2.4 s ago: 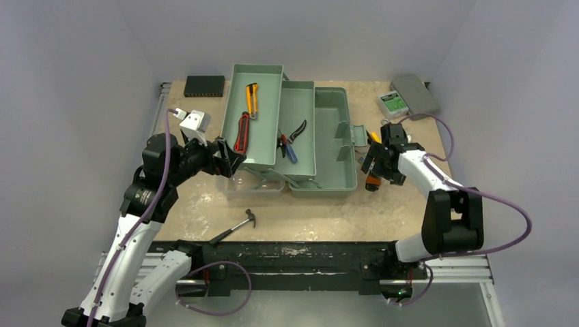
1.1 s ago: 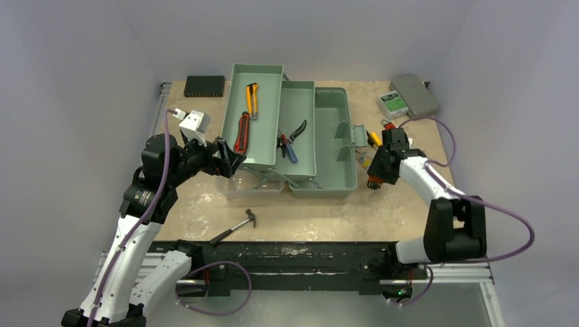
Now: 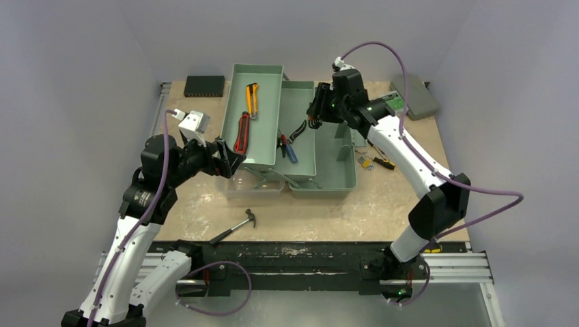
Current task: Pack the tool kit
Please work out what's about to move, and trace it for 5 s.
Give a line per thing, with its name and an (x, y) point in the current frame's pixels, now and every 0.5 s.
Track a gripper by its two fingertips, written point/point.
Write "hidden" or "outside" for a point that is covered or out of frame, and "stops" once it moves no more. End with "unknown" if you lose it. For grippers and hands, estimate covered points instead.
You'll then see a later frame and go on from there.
black hex key set in orange holder: (314, 121) (301, 115) (291, 109) stops
black and yellow screwdriver: (376, 160) (376, 160) (376, 160) (376, 160) (376, 160) (376, 160) (376, 160) (388, 153) (400, 144) (405, 119) (359, 102)
robot's right gripper: (312, 111)/(321, 113) (295, 102)/(304, 103) (287, 95)/(309, 98) (354, 95)/(378, 104) (407, 141)/(422, 163) (393, 153)/(400, 174) (387, 156)/(387, 172) (387, 164)/(387, 167) (407, 151)/(406, 155) (425, 111)/(426, 115) (361, 82)/(364, 84)

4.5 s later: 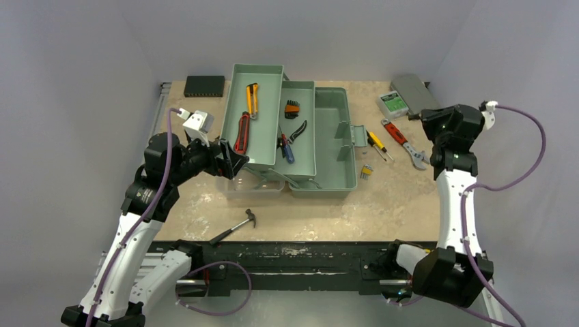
black and yellow screwdriver: (405, 118) (359, 102) (335, 122) (329, 133) (324, 152) hidden hidden hidden hidden hidden hidden
robot's left gripper: (226, 148)/(248, 157) (226, 148)/(248, 157) (226, 148)/(248, 157) (226, 148)/(248, 157) (226, 149)/(248, 157) (229, 151)/(251, 159) (226, 158)/(248, 166) (228, 166)/(250, 177) stops
robot's right gripper: (425, 112)/(427, 116) (362, 82)/(365, 83) (338, 108)/(341, 108) (332, 118)/(335, 118) (324, 139)/(331, 139) (333, 122)/(349, 122) (382, 109)/(401, 114) (390, 121)/(412, 129) (378, 124)/(395, 129) (380, 138)/(391, 140) (381, 146)/(384, 147)

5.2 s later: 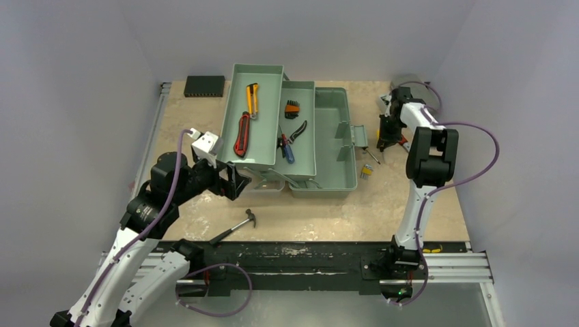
yellow-handled screwdriver: (380, 142) (387, 120) (389, 116) (385, 141) (390, 147) (391, 145) (390, 146) (390, 147) (388, 148) (383, 143) (366, 124)
robot's left gripper: (229, 166)/(251, 178) (228, 165)/(250, 178) (228, 165)/(250, 178) (228, 165)/(250, 178) (228, 165)/(250, 177) (228, 165)/(250, 177) (218, 164)/(242, 175) stops
robot's right gripper: (380, 146)/(382, 147) (387, 126)/(389, 127) (390, 120)/(392, 120) (388, 127)/(388, 127) (379, 138)/(393, 142) (382, 144)/(396, 147) (386, 133)/(402, 136) (385, 142)/(402, 145) (385, 145)/(390, 146) (383, 143)/(384, 143) (365, 114)/(366, 114)

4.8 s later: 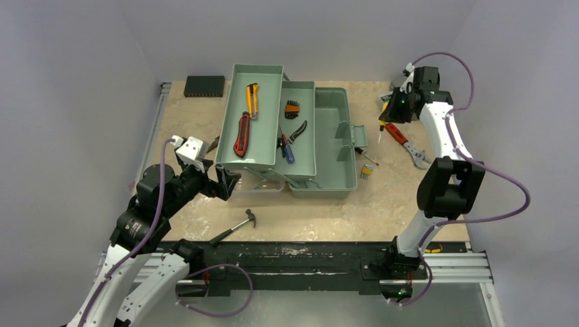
yellow-handled screwdriver: (383, 121) (332, 131) (324, 139) (322, 153) (317, 155) stops
robot's right gripper: (382, 118)/(383, 119) (330, 128)/(331, 128) (323, 136)/(324, 136) (321, 136)/(332, 139) (372, 123)/(392, 131) (384, 145)/(397, 154) (373, 150)/(384, 156) (359, 142)/(364, 145) (358, 139)/(362, 141) (357, 146)/(367, 147) (354, 148)/(365, 148)

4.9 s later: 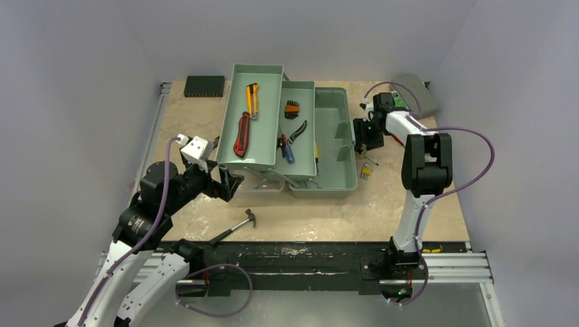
black and yellow screwdriver: (365, 154) (365, 151) (366, 144) (380, 132) (345, 127) (324, 152) (329, 154) stops
robot's right gripper: (354, 149)/(365, 149) (358, 147)/(363, 147) (361, 143)/(363, 143) (378, 124)/(381, 125) (343, 121)/(346, 121) (324, 124)/(335, 127) (360, 123)/(384, 132) (374, 159)/(391, 169) (362, 167)/(375, 174) (356, 167)/(369, 173) (359, 169)/(370, 173)

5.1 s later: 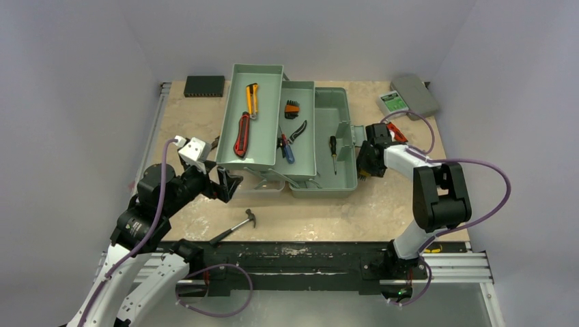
small hex key set in yellow holder: (364, 173) (368, 175) (371, 177) (372, 177) (372, 177) (372, 177) (372, 177) (375, 172) (384, 175) (394, 184) (395, 185)
robot's right gripper: (360, 170)/(371, 174) (366, 174)/(372, 176) (372, 165)/(382, 169) (366, 174)/(381, 180) (366, 176)/(379, 182) (367, 176)/(379, 182) (369, 175)/(376, 178) (373, 172)/(378, 175) (370, 136)/(376, 139) (344, 128)/(352, 130) (384, 152)/(404, 162)

